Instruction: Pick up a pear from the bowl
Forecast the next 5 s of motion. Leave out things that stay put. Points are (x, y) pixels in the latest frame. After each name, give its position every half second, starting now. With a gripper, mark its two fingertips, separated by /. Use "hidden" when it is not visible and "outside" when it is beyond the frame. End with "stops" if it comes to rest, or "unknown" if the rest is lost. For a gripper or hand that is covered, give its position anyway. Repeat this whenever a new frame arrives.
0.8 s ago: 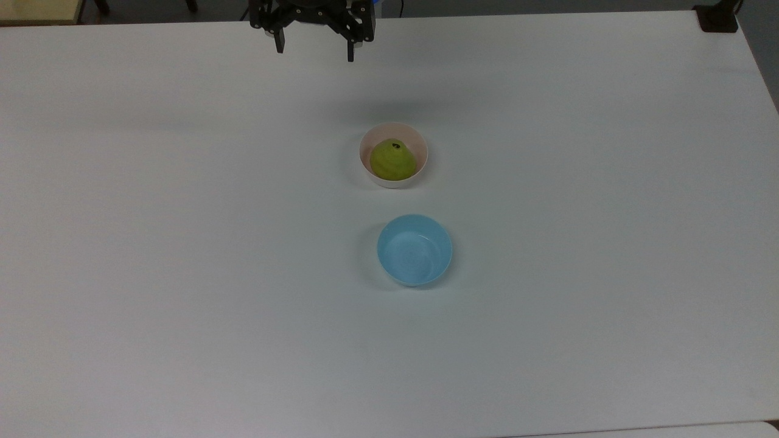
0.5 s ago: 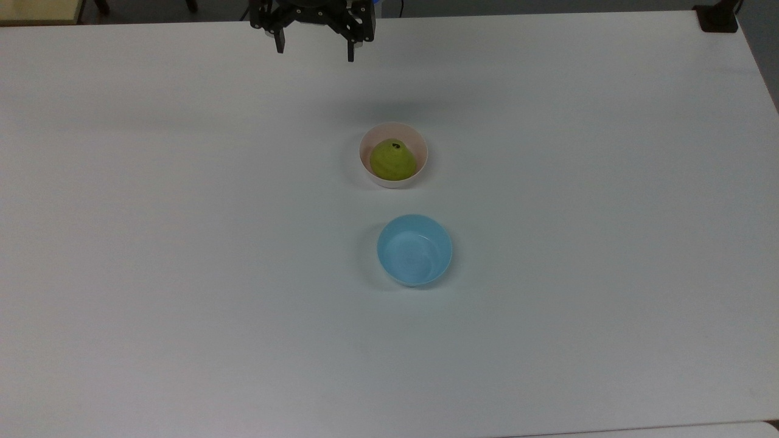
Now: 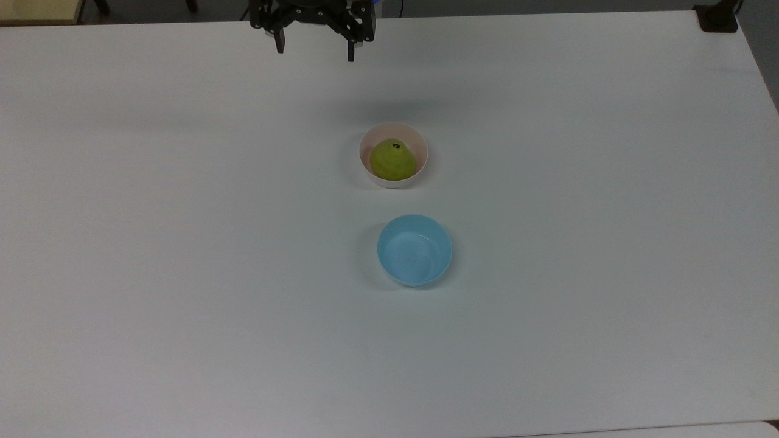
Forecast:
green pear: (393, 159) (393, 159) (393, 159) (393, 159) (393, 159) (394, 160) (394, 160) (391, 131) (344, 108) (285, 130) (261, 167)
black robot gripper: (280, 52)/(351, 61) (322, 54)/(393, 57) (357, 84)/(422, 80) (368, 128)/(425, 117) (371, 152)/(420, 142) (373, 160)/(414, 150) (375, 158)/(413, 149) (369, 128)/(410, 120) (320, 105)/(365, 97) (260, 126)/(306, 119) (237, 162)/(281, 156)

